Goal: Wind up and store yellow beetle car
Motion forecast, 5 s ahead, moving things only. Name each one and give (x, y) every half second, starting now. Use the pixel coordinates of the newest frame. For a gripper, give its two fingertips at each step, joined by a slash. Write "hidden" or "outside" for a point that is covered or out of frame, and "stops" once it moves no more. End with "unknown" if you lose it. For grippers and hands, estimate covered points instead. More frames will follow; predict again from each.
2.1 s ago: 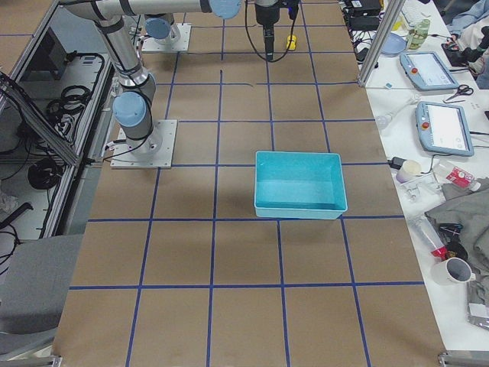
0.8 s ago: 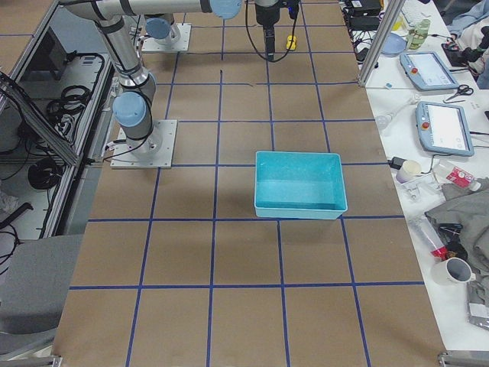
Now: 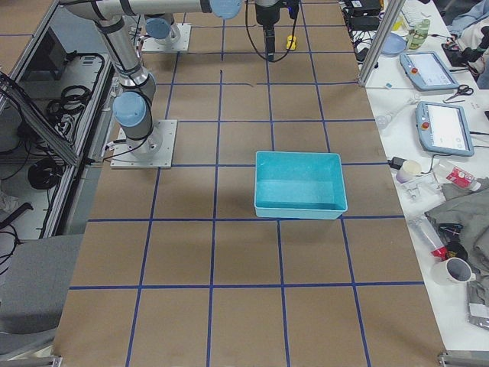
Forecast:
robot's left gripper: outside outside outside outside outside outside (270, 8)/(284, 12) (276, 20)/(291, 23) (283, 29)/(299, 31) (285, 38)/(300, 39) (284, 42)/(300, 43)

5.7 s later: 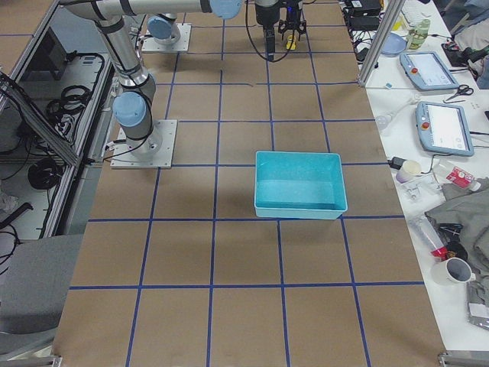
yellow beetle toy car: (291, 43) (292, 42) (293, 42) (293, 47) (293, 52) (292, 53) (292, 49) (292, 46) stops
robot's left gripper: (284, 42)/(299, 43) (289, 45)/(297, 45) (291, 43)/(298, 43) (291, 51)/(298, 50) (289, 54)/(297, 54) (289, 54)/(296, 54) (289, 51)/(296, 50) (289, 47)/(296, 47) (288, 42)/(295, 42) (288, 36)/(295, 36) (287, 33)/(296, 33)

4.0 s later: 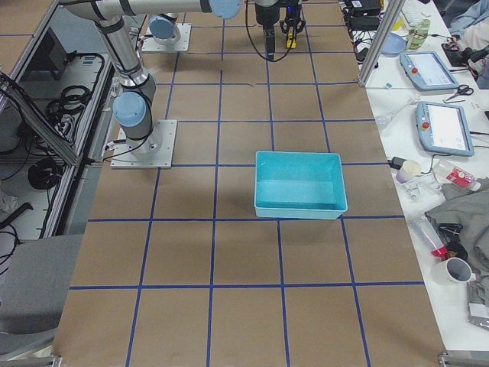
yellow beetle toy car: (291, 41) (290, 42) (290, 43) (291, 65) (293, 105) (295, 138) (296, 147) stops
robot's left gripper: (288, 42)/(295, 41) (288, 36)/(295, 36) (287, 33)/(296, 32) (288, 26)/(303, 26) (291, 7)/(304, 12) outside/(295, 5) outside outside outside outside outside
robot's right gripper: (269, 45)/(271, 60) (269, 45)/(271, 60) (269, 45)/(271, 60) (269, 45)/(271, 60) (269, 45)/(271, 60) (269, 45)/(271, 60) (269, 46)/(271, 61) (269, 50)/(276, 64) (276, 73)/(293, 85) (294, 108)/(315, 113) (297, 125)/(319, 126)

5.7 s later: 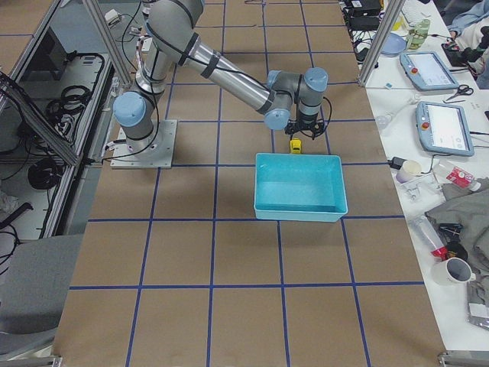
yellow beetle toy car: (296, 147) (296, 147) (297, 147) (298, 151) (300, 159) (302, 168) (301, 174) (300, 181) (298, 187) stops
robot's right gripper: (291, 140)/(312, 140) (289, 146)/(308, 146) (290, 149)/(303, 149) (293, 146)/(303, 146) (294, 131)/(305, 132) (296, 162)/(308, 164) (296, 185)/(308, 185) (292, 185)/(305, 185) (286, 162)/(310, 164) (283, 98)/(306, 104) (275, 53)/(291, 64)

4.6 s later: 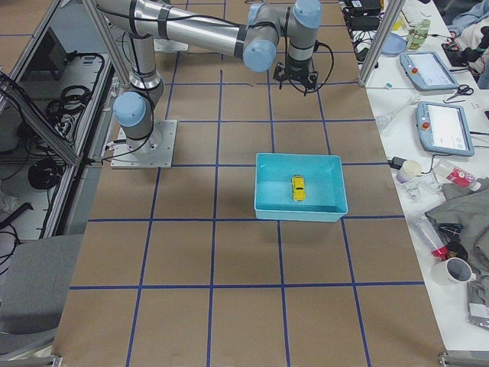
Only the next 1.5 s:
robot's right gripper: (282, 90)/(304, 96) (274, 49)/(289, 61) (271, 42)/(278, 55) (275, 44)/(279, 58)

